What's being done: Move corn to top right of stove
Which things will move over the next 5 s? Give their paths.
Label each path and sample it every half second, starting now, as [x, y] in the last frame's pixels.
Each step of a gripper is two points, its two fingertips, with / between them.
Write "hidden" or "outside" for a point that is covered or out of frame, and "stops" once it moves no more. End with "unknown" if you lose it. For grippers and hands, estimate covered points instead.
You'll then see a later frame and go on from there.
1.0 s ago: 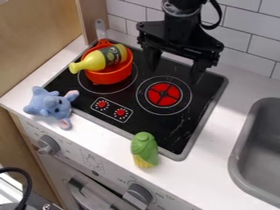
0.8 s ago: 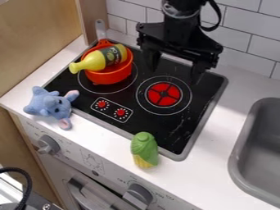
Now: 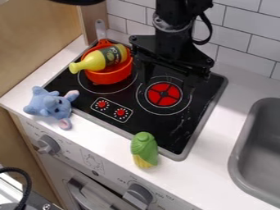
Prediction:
toy corn cob: [144, 150] [144, 150] [144, 150] [144, 150] [144, 150] [144, 150] [144, 150] [140, 148] [150, 125] [166, 97] [174, 78]
black robot gripper: [145, 86]/[186, 99] [120, 98]/[162, 118] [104, 114]/[145, 138] [116, 127]/[159, 150] [124, 139]/[164, 161] [122, 148]/[159, 169] [125, 151]/[157, 171] [121, 149]/[152, 168] [132, 127]/[166, 144] [149, 100]/[184, 112] [159, 82]/[190, 93]

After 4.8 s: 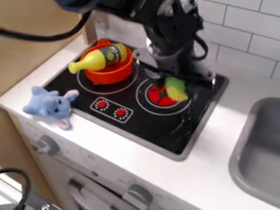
toy corn cob: [175, 85] [173, 69] [168, 67] [170, 66] [173, 67] [174, 68] [177, 68] stops
black robot gripper: [159, 89]/[192, 99] [159, 73]/[187, 83] [154, 72]/[181, 82] [156, 72]/[183, 81] [157, 73]/[185, 82] [158, 73]/[186, 84] [158, 72]/[189, 86] [153, 78]/[187, 91] [143, 81]/[178, 99] [116, 75]/[148, 94] [77, 63]/[104, 82]

